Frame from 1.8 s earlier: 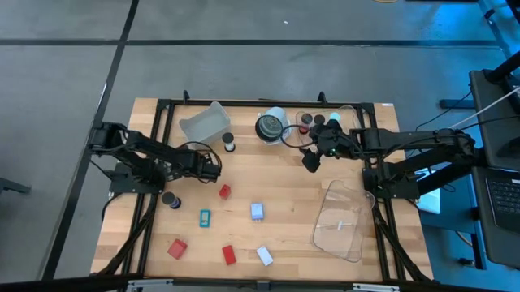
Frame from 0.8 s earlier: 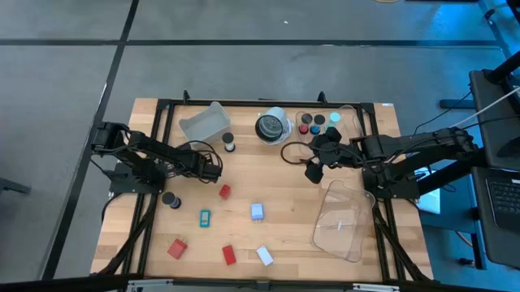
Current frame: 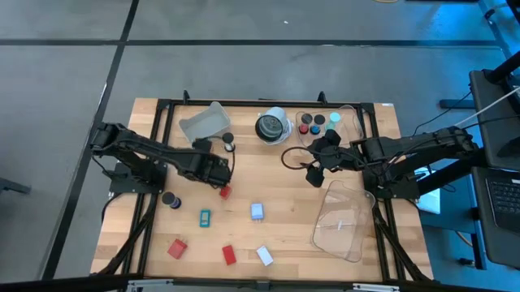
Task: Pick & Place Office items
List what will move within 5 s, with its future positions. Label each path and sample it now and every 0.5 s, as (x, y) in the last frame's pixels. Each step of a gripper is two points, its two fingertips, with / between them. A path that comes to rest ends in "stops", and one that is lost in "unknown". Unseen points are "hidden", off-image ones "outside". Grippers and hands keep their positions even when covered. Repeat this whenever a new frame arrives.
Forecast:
robot's left gripper: (200, 151)/(211, 154) (193, 122)/(204, 124) (199, 121)/(208, 124) (204, 123)/(213, 126) (204, 120)/(215, 124) (215, 116)/(225, 121) (229, 163)/(237, 172) (220, 176)/(229, 185) (220, 185)/(229, 195) (220, 186)/(230, 196) (226, 189)/(230, 194)

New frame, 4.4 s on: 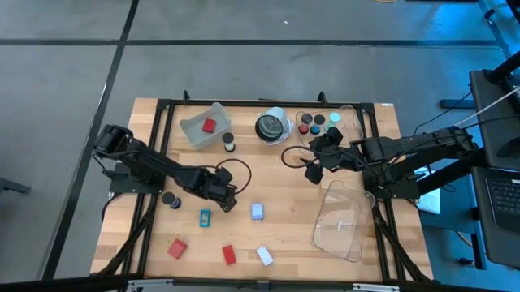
small red charger: hidden hidden (221, 146) hidden hidden (198, 136) stops
robot's left gripper: (221, 186)/(230, 196) (224, 189)/(229, 194) (220, 151)/(225, 155) (205, 122)/(210, 124) (202, 125)/(208, 127) (200, 125)/(210, 127) (220, 126)/(229, 131) (231, 177)/(234, 187) (197, 220)/(206, 228) (179, 227)/(189, 236) (176, 237)/(186, 247)

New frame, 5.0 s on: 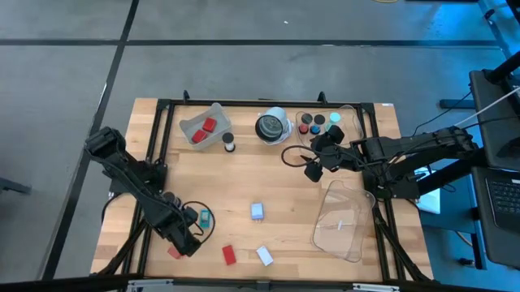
large red charger: (177, 249) (177, 251) (177, 251) (187, 225) (209, 167) hidden hidden (199, 135) stops
robot's left gripper: (176, 236)/(186, 246) (173, 244)/(183, 254) (172, 246)/(181, 255) (187, 238)/(195, 246) (212, 167)/(221, 172) (196, 129)/(207, 132) (195, 133)/(205, 136) (192, 130)/(203, 132) (193, 130)/(204, 133) (195, 135)/(206, 137) (199, 132)/(209, 136)

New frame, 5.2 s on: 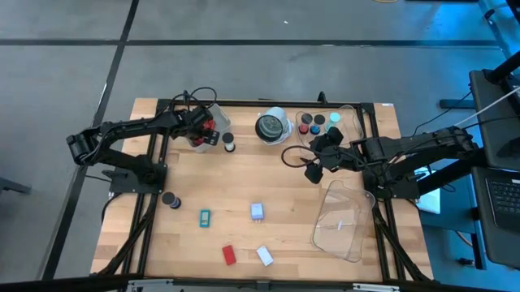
robot's left gripper: (201, 133)/(211, 137) (201, 136)/(213, 141) (220, 128)/(230, 135) (244, 160)/(248, 172) (242, 178)/(243, 195) (242, 197)/(240, 215) (238, 206)/(236, 223) (235, 213)/(232, 230) stops
robot's right gripper: (301, 159)/(310, 144) (301, 159)/(310, 144) (300, 161)/(309, 146) (300, 174)/(304, 156) (285, 192)/(288, 174) (271, 208)/(272, 190) (260, 214)/(261, 196) (258, 221)/(258, 200) (258, 221)/(257, 200) (256, 216)/(257, 197) (255, 212)/(256, 199)

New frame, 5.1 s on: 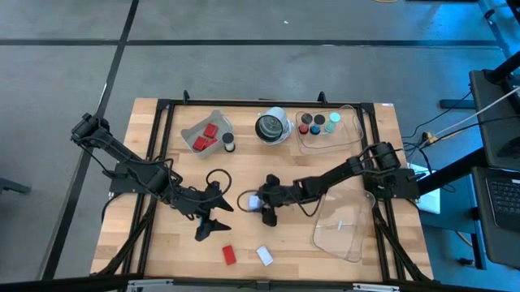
pale blue charger: (255, 203) (254, 192) (252, 180) (252, 177) (252, 177) (251, 178) (250, 179) (251, 179) (251, 179) (250, 179) (250, 175)
robot's left gripper: (233, 211)/(231, 228) (234, 209)/(232, 226) (234, 208)/(233, 225) (235, 206)/(234, 223) (234, 206)/(233, 223) (237, 199)/(237, 216) (246, 179)/(255, 190) (248, 173)/(259, 182) (245, 172)/(257, 180) (245, 175)/(256, 183) (249, 176)/(257, 182)
robot's right gripper: (253, 208)/(255, 196) (248, 180)/(253, 170) (248, 177)/(254, 167) (248, 178)/(255, 169) (247, 183)/(254, 171) (253, 179)/(261, 164) (288, 162)/(298, 146) (291, 157)/(302, 142) stops

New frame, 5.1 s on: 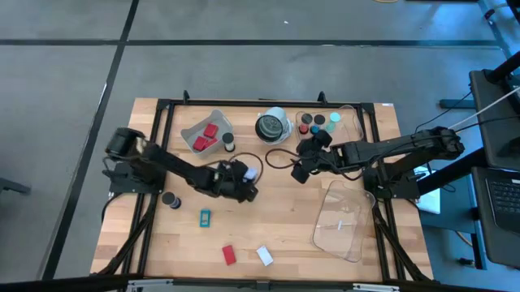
pale blue charger: (249, 174) (210, 139) (200, 137) (201, 136) (200, 137) hidden hidden (198, 141) stops
robot's left gripper: (247, 171)/(255, 178) (206, 137)/(217, 140) (191, 139)/(202, 139) (193, 140)/(204, 140) (192, 138)/(204, 140) (205, 136)/(219, 141) (219, 150)/(230, 157) (222, 171)/(231, 181) (219, 183)/(227, 194) (219, 185)/(225, 198) (217, 183)/(223, 197)
robot's right gripper: (291, 159)/(302, 143) (290, 166)/(300, 151) (290, 166)/(300, 150) (290, 166)/(299, 150) (290, 166)/(299, 150) (290, 173)/(298, 157) (286, 204)/(286, 184) (272, 234)/(270, 213) (263, 243)/(266, 225) (251, 251)/(258, 229) (248, 257)/(262, 242)

